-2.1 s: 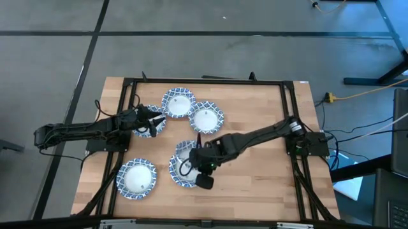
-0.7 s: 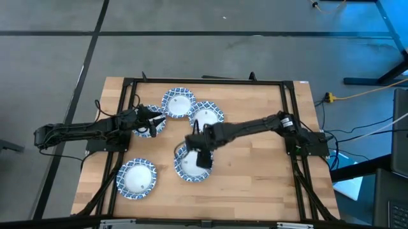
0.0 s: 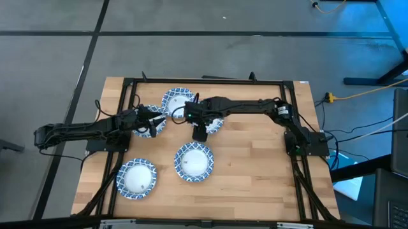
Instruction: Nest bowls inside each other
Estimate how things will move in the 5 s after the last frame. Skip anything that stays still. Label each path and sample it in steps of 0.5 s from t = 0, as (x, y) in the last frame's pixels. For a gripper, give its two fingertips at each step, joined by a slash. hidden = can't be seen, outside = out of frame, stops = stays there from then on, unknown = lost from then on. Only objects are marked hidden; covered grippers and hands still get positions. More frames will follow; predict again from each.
blue patterned paper bowl: (194, 162) (194, 162) (194, 162) (194, 162) (194, 162) (194, 162) (194, 160) (194, 155) (195, 150) stops
blue patterned paper bowl: (194, 162) (194, 162) (194, 162) (194, 162) (194, 162) (194, 162) (194, 161) (194, 156) (195, 150) stops
blue patterned paper bowl: (206, 118) (206, 118) (206, 117) (206, 117) (204, 126) (198, 141) (194, 153) (193, 150) stops
robot's right gripper: (196, 130)/(198, 123) (196, 130)/(197, 123) (196, 132)/(198, 124) (197, 130)/(198, 127) (203, 130)/(203, 129) (199, 144)/(200, 143) (191, 164)/(191, 164) (190, 166)/(190, 165) (189, 165)/(189, 160) (194, 149)/(195, 144) (194, 142)/(195, 137)

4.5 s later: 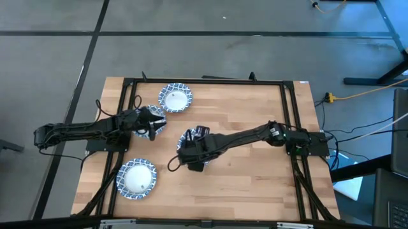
robot's left gripper: (164, 118)/(166, 123) (166, 116)/(167, 121) (166, 116)/(167, 121) (166, 116)/(167, 121) (165, 114)/(167, 119) (164, 111)/(166, 116) (162, 109)/(165, 113) (164, 106)/(167, 111) (172, 107)/(174, 113) (177, 109)/(179, 114) (177, 110)/(178, 112)
robot's right gripper: (194, 149)/(195, 144) (194, 142)/(195, 137) (202, 129)/(203, 127) (237, 95)/(239, 93) (247, 106)/(248, 105) (232, 113)/(233, 111) (238, 105)/(238, 104) (240, 99)/(240, 98) stops

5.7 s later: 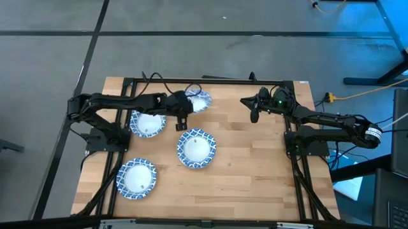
blue patterned paper bowl: (196, 148) (196, 153) (193, 167) (193, 167) (191, 156) (194, 134) (193, 128) stops
blue patterned paper bowl: (196, 149) (196, 153) (193, 167) (193, 167) (191, 156) (194, 135) (193, 128) stops
blue patterned paper bowl: (196, 148) (196, 153) (193, 167) (193, 167) (191, 156) (194, 134) (193, 128) stops
blue patterned paper bowl: (195, 101) (202, 133) (198, 137) (195, 152) (191, 150) (193, 128) (193, 125) stops
robot's left gripper: (191, 112)/(191, 112) (192, 143)/(192, 143) (190, 147)/(190, 147) (184, 160)/(184, 160) (183, 162)/(183, 162) (187, 140)/(187, 140) (190, 133)/(190, 133) (189, 133)/(189, 136) (190, 127)/(190, 132) stops

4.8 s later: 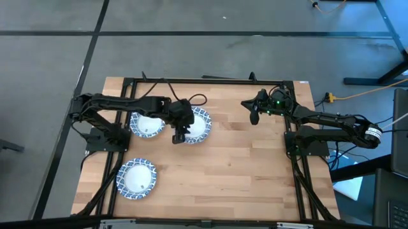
blue patterned paper bowl: (148, 121) (148, 121) (148, 121) (148, 121) (148, 121) (148, 121) (148, 120) (154, 115) (176, 109) (188, 116) (190, 121)
robot's left gripper: (190, 128)/(189, 132) (189, 127)/(189, 134) (189, 127)/(190, 136) (163, 124)/(167, 132) (155, 128)/(160, 136) (151, 130)/(156, 137) (153, 132)/(154, 134) (157, 126)/(157, 126) (178, 119)/(178, 119) (184, 128)/(184, 128) (188, 131)/(189, 134)

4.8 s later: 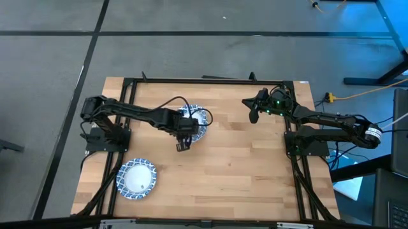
blue patterned paper bowl: (136, 179) (136, 179) (136, 179) (136, 179) (136, 179) (136, 179) (136, 179) (136, 179) (144, 178) (169, 172) (186, 147)
robot's left gripper: (186, 132)/(186, 133) (189, 129)/(191, 136) (178, 122)/(179, 130) (158, 127)/(159, 134) (148, 148)/(148, 155) (144, 156)/(143, 163) (145, 156)/(144, 163) (145, 159)/(144, 164) (150, 162)/(150, 162) (169, 158)/(169, 158) (184, 132)/(184, 132)

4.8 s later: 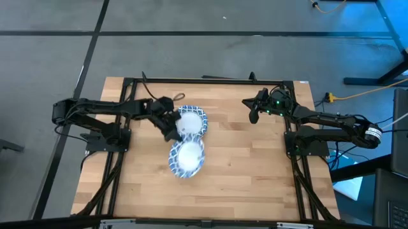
blue patterned paper bowl: (187, 156) (186, 134) (187, 124) stops
robot's left gripper: (182, 141)/(182, 141) (181, 118)/(181, 118) (177, 112)/(177, 112) (178, 113)/(178, 113) (181, 109)/(183, 111) (180, 92)/(183, 96) (165, 79)/(168, 85) (159, 92)/(163, 97) (155, 98)/(158, 103) (153, 102)/(157, 107) (153, 106)/(156, 110)
robot's right gripper: (242, 102)/(242, 100) (242, 101)/(242, 100) (242, 101)/(242, 100) (242, 101)/(242, 100) (242, 101)/(242, 100) (242, 101)/(243, 100) (249, 97)/(250, 96) (251, 101)/(251, 100) (251, 105)/(252, 104) (253, 108)/(253, 107) (252, 110)/(253, 109)

